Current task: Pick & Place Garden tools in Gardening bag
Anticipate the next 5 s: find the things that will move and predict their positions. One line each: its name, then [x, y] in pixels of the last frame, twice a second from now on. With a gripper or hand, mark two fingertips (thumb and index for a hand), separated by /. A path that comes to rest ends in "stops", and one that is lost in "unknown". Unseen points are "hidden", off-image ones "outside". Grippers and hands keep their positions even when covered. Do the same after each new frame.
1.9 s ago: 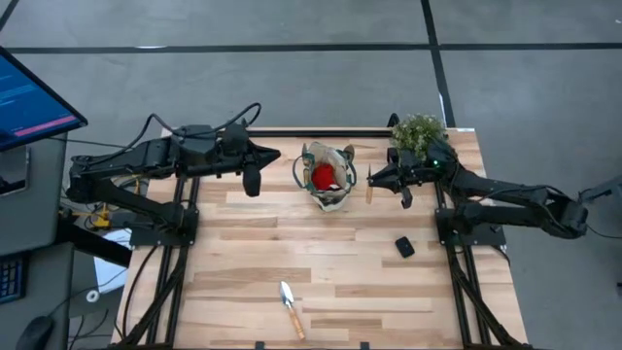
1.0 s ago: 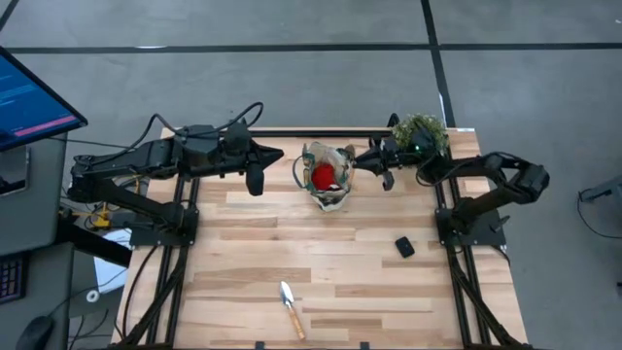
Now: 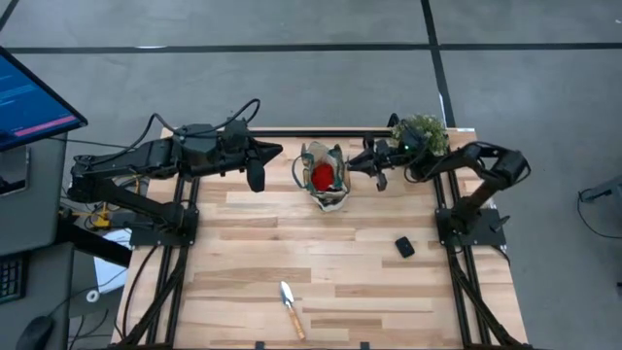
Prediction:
left gripper: [282, 147]/[282, 150] [282, 146]/[282, 149] [282, 145]/[282, 149] [281, 145]/[282, 150] [278, 146]/[282, 154] [276, 147]/[282, 157] [264, 178]/[269, 192] [262, 245]/[260, 262] [277, 288]/[267, 304] [291, 302]/[277, 316] [296, 305]/[281, 318]
right gripper: [346, 163]/[346, 169] [345, 166]/[345, 172] [344, 168]/[344, 174] [345, 167]/[345, 175] [348, 160]/[349, 172] [352, 153]/[352, 168] [369, 142]/[369, 158] [384, 140]/[384, 156] [385, 147]/[386, 163] [384, 153]/[385, 168] [384, 155]/[385, 170]

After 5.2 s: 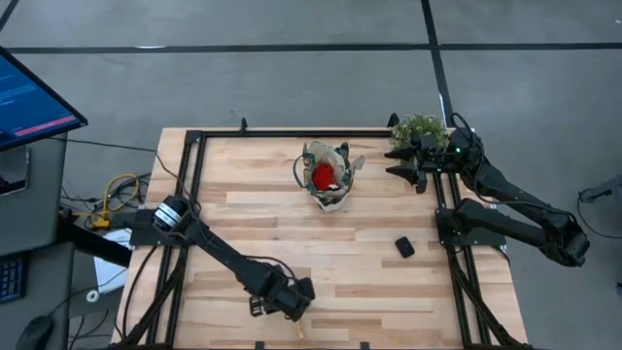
silver trowel with wooden handle: [292, 309] [295, 309] [300, 301] [302, 297] [302, 297] [302, 297] [302, 297] [298, 293] [289, 283] [285, 267] [289, 250]
left gripper: [296, 303]/[282, 316] [297, 304]/[287, 314] [301, 298]/[292, 310] [297, 293]/[287, 308] [299, 290]/[286, 307] [305, 294]/[292, 308] [305, 294]/[297, 302] [301, 291]/[296, 294] [292, 281]/[287, 284] [288, 266]/[283, 269] [292, 249]/[287, 252]

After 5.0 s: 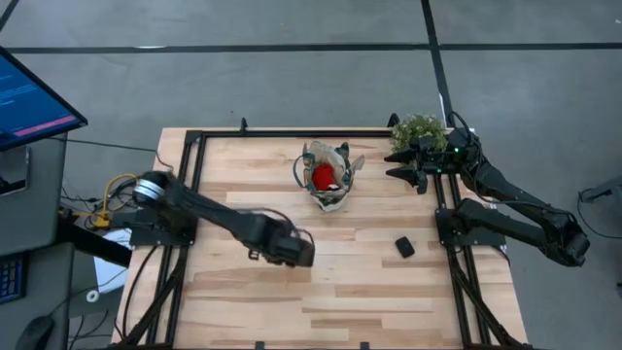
silver trowel with wooden handle: [289, 250] [285, 215] [254, 212] [244, 221] [274, 163] [279, 161] [274, 204] [270, 224] [275, 209] [283, 185] [292, 166]
left gripper: [292, 249]/[287, 252] [288, 216]/[287, 219] [263, 211]/[260, 215] [253, 222]/[251, 227] [278, 160]/[281, 164] [279, 157]/[284, 160] [276, 201]/[278, 207] [273, 221]/[273, 228] [277, 207]/[277, 213] [286, 184]/[286, 190] [294, 164]/[294, 170]

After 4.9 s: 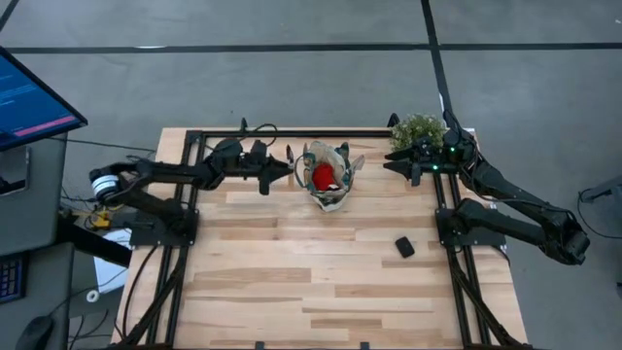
silver trowel with wooden handle: [291, 166] [298, 163] [304, 160] [306, 163] [307, 168] [305, 171] [306, 173] [308, 175] [307, 175] [307, 172] [305, 170]
left gripper: [293, 165]/[293, 171] [299, 161]/[299, 167] [305, 157]/[305, 163] [307, 160]/[307, 166] [307, 165]/[307, 171] [304, 168]/[304, 174] [306, 170]/[306, 176] [308, 172]/[308, 178] [305, 171]/[305, 182] [303, 169]/[303, 185] [297, 169]/[299, 184]

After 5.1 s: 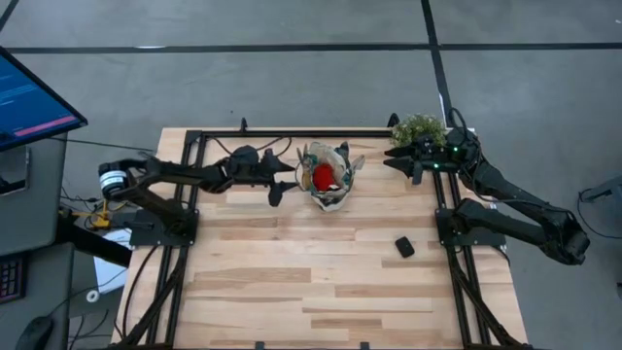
left gripper: [295, 169]/[298, 184] [294, 174]/[298, 189] [292, 177]/[295, 192] [278, 160]/[282, 175] [249, 156]/[249, 158] [237, 165]/[237, 168] [242, 175]/[242, 178] [246, 184]/[246, 187] [249, 189]/[249, 192] [250, 192]/[250, 195] [252, 194]/[252, 197]
right gripper: [384, 153]/[383, 162] [383, 153]/[383, 162] [383, 153]/[383, 162] [384, 148]/[383, 158] [390, 140]/[390, 144] [400, 152]/[400, 155] [399, 169]/[399, 171] [398, 186]/[398, 188] [394, 194]/[394, 196] [389, 196]/[389, 198] [386, 197]/[386, 199]

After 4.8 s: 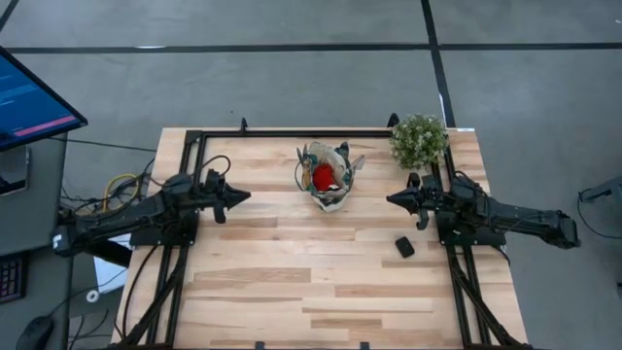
left gripper: [251, 193]/[251, 196] [249, 197]/[249, 200] [245, 206]/[244, 208] [239, 199]/[239, 202] [233, 193]/[233, 195] [242, 205]/[242, 207] [249, 215]/[249, 217] stops
human hand: outside outside outside outside outside outside outside outside [1, 342]/[20, 317] [6, 343]/[27, 318] [13, 345]/[35, 320]

